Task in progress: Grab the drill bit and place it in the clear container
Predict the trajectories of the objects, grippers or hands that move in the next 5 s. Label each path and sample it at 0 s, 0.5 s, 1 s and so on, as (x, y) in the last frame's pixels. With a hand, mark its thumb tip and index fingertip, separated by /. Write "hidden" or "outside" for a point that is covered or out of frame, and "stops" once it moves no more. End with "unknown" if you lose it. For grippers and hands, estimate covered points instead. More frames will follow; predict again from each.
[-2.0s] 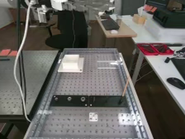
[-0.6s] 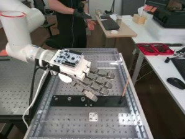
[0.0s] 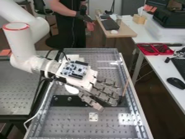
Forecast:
five-fingered robot hand: (101, 86)/(120, 88) (103, 89)/(116, 90) (106, 90)/(112, 91) (107, 91)/(112, 91) (107, 92)/(113, 92) (108, 93)/(113, 93) (108, 93)/(114, 93) (108, 93)/(114, 92) (107, 93)/(113, 92) (107, 94)/(113, 94) (106, 95)/(112, 95)
human hand in black glove on the left: (89, 19)/(93, 21) (90, 20)/(93, 22) (91, 22)/(94, 23) (92, 23)/(94, 24) (92, 24)/(95, 25) (92, 25)/(95, 25) (93, 25)/(95, 26) stops
bare human hand on the right: (95, 25)/(93, 30) (93, 26)/(92, 31) (92, 27)/(91, 31) (92, 27)/(91, 31) stops

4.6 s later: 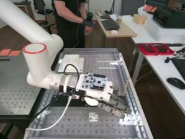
thin dark drill bit: hidden hidden hidden hidden hidden hidden hidden hidden (107, 42) (106, 38) (107, 44)
five-fingered robot hand: (107, 95)/(113, 95) (106, 95)/(112, 95) (106, 95)/(111, 94) (106, 95)/(110, 94) (106, 95)/(109, 94) (107, 93)/(110, 93) (110, 85)/(113, 84) (107, 65)/(110, 65) (104, 46)/(107, 45) (103, 34)/(105, 33) (104, 41)/(107, 39)
human hand in black glove on the left: (93, 26)/(96, 27) (93, 26)/(96, 26) (93, 26)/(96, 26) (93, 26)/(96, 26) (94, 26)/(96, 26) (94, 24)/(96, 25) (95, 18)/(97, 18) (94, 12)/(97, 12) (94, 6)/(97, 6) (93, 5)/(96, 5) (95, 10)/(97, 10)

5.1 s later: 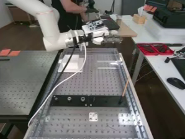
thin dark drill bit: (107, 45) (110, 57) (110, 60) (110, 63) stops
five-fingered robot hand: (105, 42)/(108, 41) (108, 53)/(111, 53) (108, 54)/(114, 52) (108, 54)/(117, 52) (106, 49)/(118, 46) (103, 42)/(117, 38) (101, 34)/(117, 30) (97, 30)/(117, 26) (95, 29)/(116, 26) (95, 28)/(116, 25) (95, 28)/(116, 25)
human hand in black glove on the left: (95, 12)/(98, 12) (96, 16)/(99, 16) (95, 14)/(99, 14) (95, 12)/(98, 12) outside outside outside outside outside outside outside
bare human hand on the right: outside (95, 22)/(93, 28) (97, 23)/(96, 28) (98, 23)/(98, 28) outside outside outside outside outside outside outside

